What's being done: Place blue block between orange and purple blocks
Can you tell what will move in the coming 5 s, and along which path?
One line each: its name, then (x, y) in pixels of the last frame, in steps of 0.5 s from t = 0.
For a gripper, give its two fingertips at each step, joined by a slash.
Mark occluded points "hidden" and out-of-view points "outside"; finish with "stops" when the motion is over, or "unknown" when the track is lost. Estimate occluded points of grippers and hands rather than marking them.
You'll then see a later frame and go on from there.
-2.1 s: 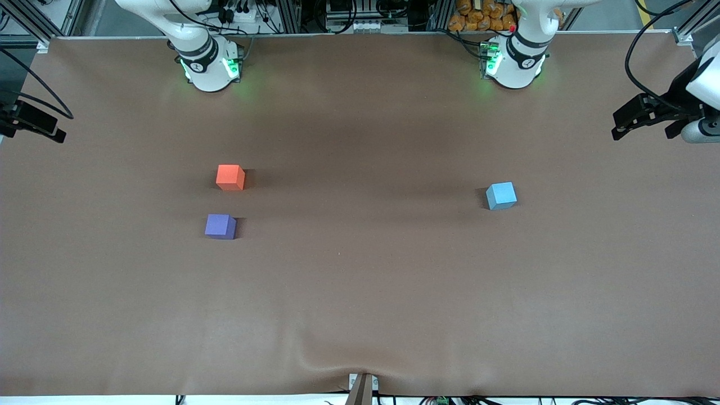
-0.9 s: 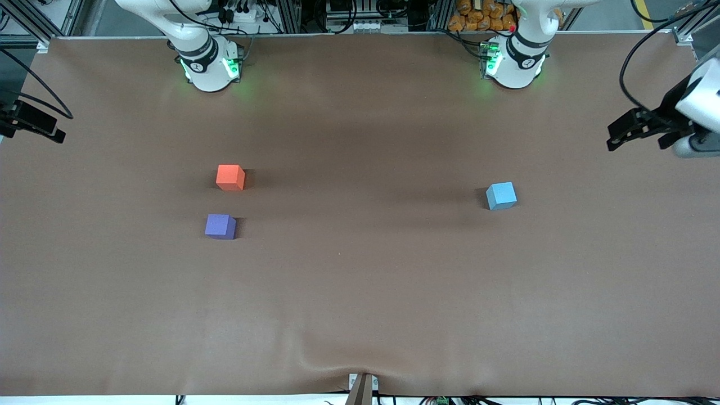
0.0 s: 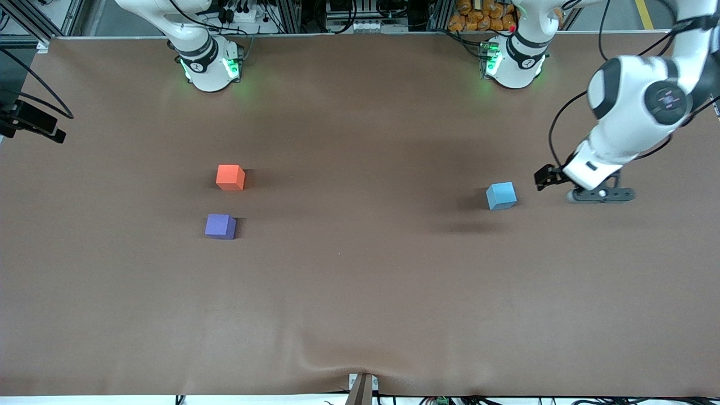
light blue block: (502, 196) (502, 196) (502, 196) (502, 196) (500, 196) (460, 194) (406, 193) (359, 197) (342, 196) stops
robot's left gripper: (540, 188)/(576, 188) (508, 199)/(539, 199) (498, 200)/(527, 200) (486, 200)/(514, 198) (487, 200)/(507, 198) (462, 200)/(480, 200) (390, 190)/(411, 190) (348, 199)/(368, 199) (330, 197)/(348, 198) (323, 201)/(352, 201) (355, 204)/(390, 198)

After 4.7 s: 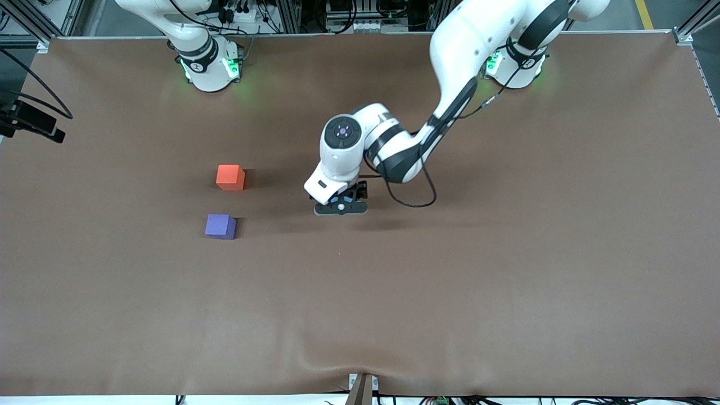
robot's left gripper: (321, 201)/(353, 200) (402, 205)/(440, 195) (506, 202)/(543, 181) (588, 211)/(624, 188) (623, 203)/(662, 185) (629, 165)/(670, 152) (623, 156)/(665, 146) (623, 155)/(666, 145) (625, 155)/(668, 145) (624, 155)/(667, 145) (617, 156)/(661, 148)
robot's right gripper: (15, 133)/(61, 138) (32, 137)/(78, 140) (86, 138)/(132, 140) (171, 162)/(212, 168) (252, 187)/(291, 189) (293, 203)/(329, 202) (310, 206)/(343, 206) (316, 205)/(347, 204) (324, 201)/(354, 199) (328, 197)/(358, 195) (330, 195)/(359, 192)

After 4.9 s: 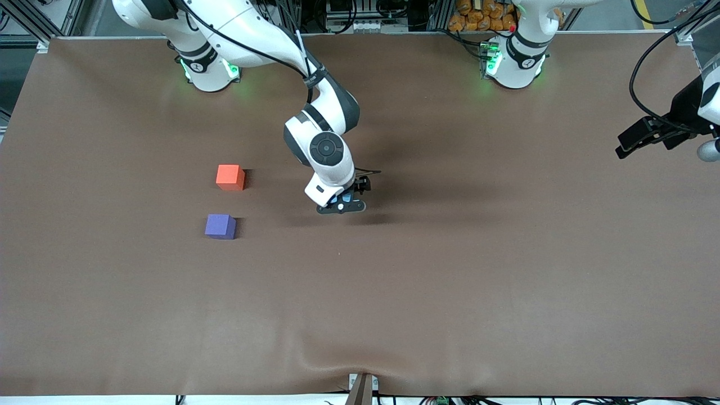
light blue block: (342, 198) (336, 196) (330, 194) (284, 197) (239, 200) (212, 201) (210, 197) (212, 197) (216, 198) (219, 198) (221, 200)
robot's left gripper: (621, 155)/(664, 146) (606, 156)/(650, 148) (606, 152)/(651, 145) (607, 152)/(652, 145) (607, 152)/(652, 145) (608, 151)/(653, 144) (610, 152)/(655, 144) (612, 152)/(656, 144) (609, 152)/(654, 144) stops
robot's right gripper: (330, 195)/(359, 192) (335, 195)/(353, 194) (318, 192)/(337, 192) (268, 203)/(288, 204) (221, 199)/(239, 201) (199, 191)/(216, 192) (199, 190)/(216, 191) (201, 189)/(218, 190) (205, 190)/(222, 191) (209, 192)/(226, 192) (211, 195)/(227, 195)

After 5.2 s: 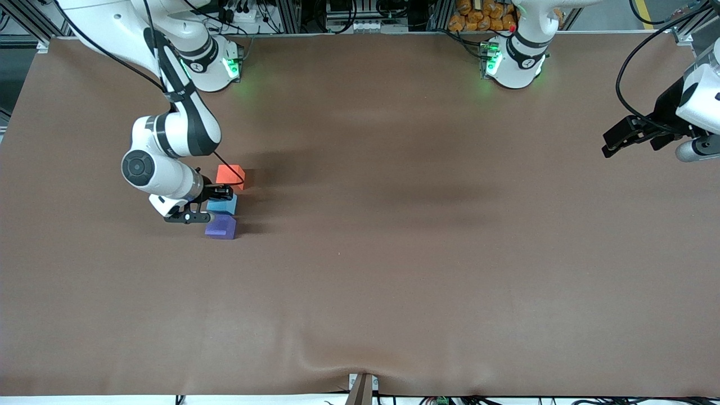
robot's right gripper: (212, 197)/(228, 197) (213, 199)/(229, 199) (210, 198)/(231, 198) (204, 195)/(232, 195) (187, 191)/(219, 192) (135, 193)/(172, 196) (34, 178)/(76, 186) outside/(29, 131) outside/(43, 117) (4, 109)/(53, 116) (4, 111)/(53, 118)

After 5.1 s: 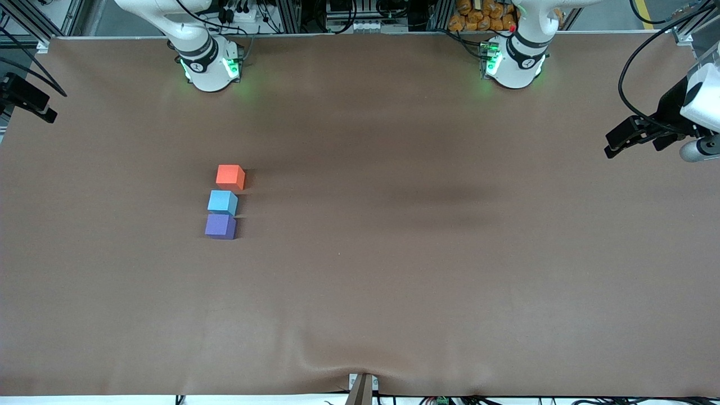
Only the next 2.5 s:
robot's left gripper: (609, 155)/(654, 147) (618, 136)/(664, 128) (614, 130)/(662, 125) stops

